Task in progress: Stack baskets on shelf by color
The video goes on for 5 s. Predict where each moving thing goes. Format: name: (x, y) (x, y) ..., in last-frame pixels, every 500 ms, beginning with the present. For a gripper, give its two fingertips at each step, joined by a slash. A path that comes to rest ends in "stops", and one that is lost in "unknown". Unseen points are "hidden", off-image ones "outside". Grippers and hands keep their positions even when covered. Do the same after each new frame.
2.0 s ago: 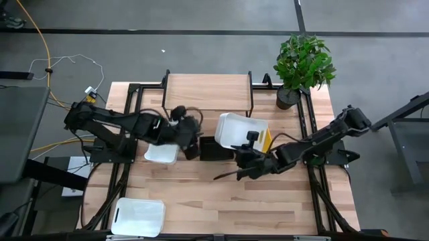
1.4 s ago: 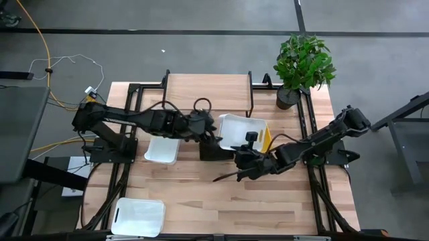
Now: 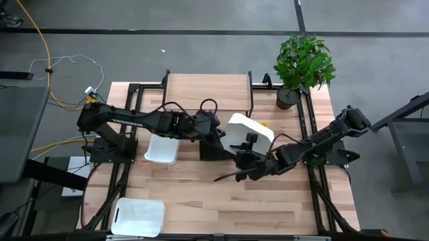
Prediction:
white plastic basket: (247, 135) (233, 133) (204, 145) (174, 150) (164, 143) (163, 141) (160, 143) (158, 150) (158, 161) (156, 164) (160, 165)
white plastic basket: (164, 143) (164, 143) (164, 143) (164, 143) (164, 143) (163, 143) (162, 145) (160, 151) (159, 161) (158, 164) (161, 165)
robot's left gripper: (225, 134)/(225, 134) (216, 122)/(216, 122) (188, 124)/(188, 124) (162, 125)/(162, 125) (160, 119)/(160, 119) (160, 120)/(160, 120) (158, 119)/(158, 119) (155, 126)/(155, 126) (161, 136)/(161, 136) (159, 141)/(159, 141) (164, 141)/(164, 141)
robot's right gripper: (229, 151)/(231, 146) (231, 165)/(234, 152) (234, 168)/(238, 156) stops

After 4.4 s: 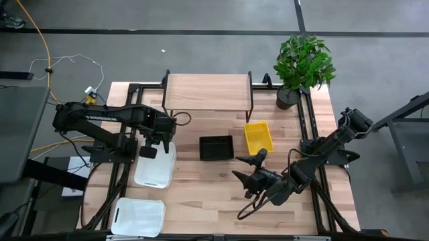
white plastic basket: (156, 164) (159, 164) (163, 165) (166, 165) (167, 162) (166, 162) (167, 160) (167, 157) (169, 150) (169, 145) (169, 145)
white plastic basket: (157, 164) (160, 164) (164, 165) (167, 165) (167, 163) (167, 163) (167, 161) (167, 158) (169, 151) (169, 147) (169, 147)
robot's left gripper: (159, 140)/(159, 140) (162, 141)/(162, 141) (167, 144)/(167, 144) (169, 142)/(169, 142) (178, 132)/(177, 139) (173, 145)/(172, 152) (172, 150)/(172, 151) (174, 143)/(174, 143) (175, 130)/(175, 130) (183, 124)/(183, 124) (191, 128)/(191, 128)
robot's right gripper: (233, 171)/(236, 158) (233, 171)/(236, 158) (233, 170)/(237, 158) (233, 170)/(237, 158) (233, 170)/(237, 158) (234, 170)/(237, 158) (234, 170)/(237, 158) (234, 170)/(237, 158) (234, 170)/(237, 158) (234, 170)/(237, 158) (240, 154)/(246, 144)

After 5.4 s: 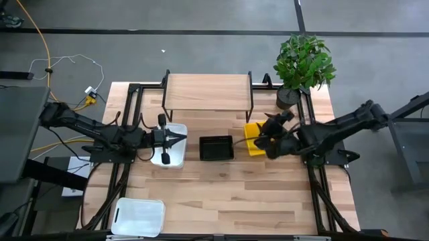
robot's left gripper: (187, 137)/(187, 137) (184, 142)/(184, 142) (184, 142)/(184, 142) (184, 142)/(184, 142) (184, 142)/(184, 142) (184, 143)/(184, 143) (184, 143)/(184, 143) (187, 151)/(187, 152) (188, 157)/(186, 169) (179, 199)/(172, 210) (171, 200)/(164, 209)
robot's right gripper: (258, 123)/(265, 115) (247, 123)/(250, 113) (255, 137)/(255, 127) (256, 140)/(256, 130) stops

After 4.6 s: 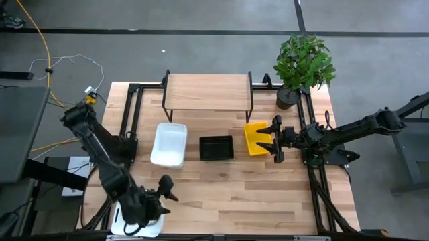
white plastic basket: (169, 145) (169, 145) (169, 145) (169, 145) (169, 145) (169, 145) (169, 145) (169, 145) (168, 147) (165, 150) (163, 152)
white plastic basket: (138, 218) (138, 218) (138, 218) (138, 218) (150, 211) (182, 198) (194, 151) (173, 144) (163, 143) (161, 147) (160, 150)
robot's left gripper: (178, 200)/(171, 211) (167, 201)/(160, 210) (168, 204)/(159, 208) (170, 202)/(163, 205) (177, 197)/(176, 197) (196, 179)/(196, 179) (187, 115)/(187, 115) (163, 108)/(163, 108) (158, 117)/(158, 117) (160, 123)/(160, 123) (162, 125)/(162, 126)

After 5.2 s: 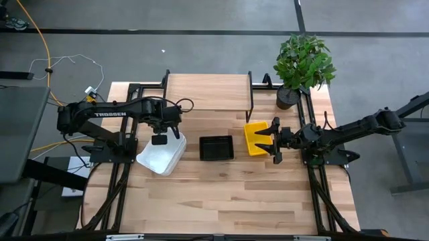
white plastic basket: (163, 153) (163, 152) (163, 152) (163, 152) (163, 152) (164, 150) (167, 147) stops
white plastic basket: (161, 151) (161, 149) (162, 149) (162, 149) (162, 149) (163, 147) (166, 145) stops
robot's left gripper: (164, 124)/(164, 127) (170, 118)/(171, 126) (176, 141)/(176, 141) (188, 154)/(188, 154) (185, 152)/(185, 152) (184, 148)/(184, 148) (188, 136)/(188, 136) (190, 132)/(190, 132) (182, 130)/(182, 130) (176, 134)/(176, 134) (169, 134)/(169, 134)

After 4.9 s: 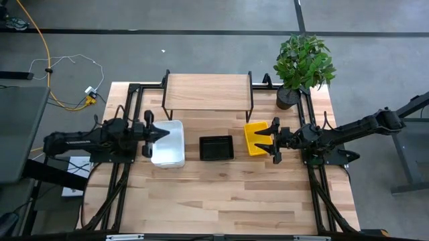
robot's right gripper: (254, 144)/(254, 134) (254, 144)/(254, 134) (259, 136)/(259, 128) (271, 132)/(271, 132) (272, 137)/(272, 137) (272, 140)/(272, 140) (270, 132)/(270, 132) stops

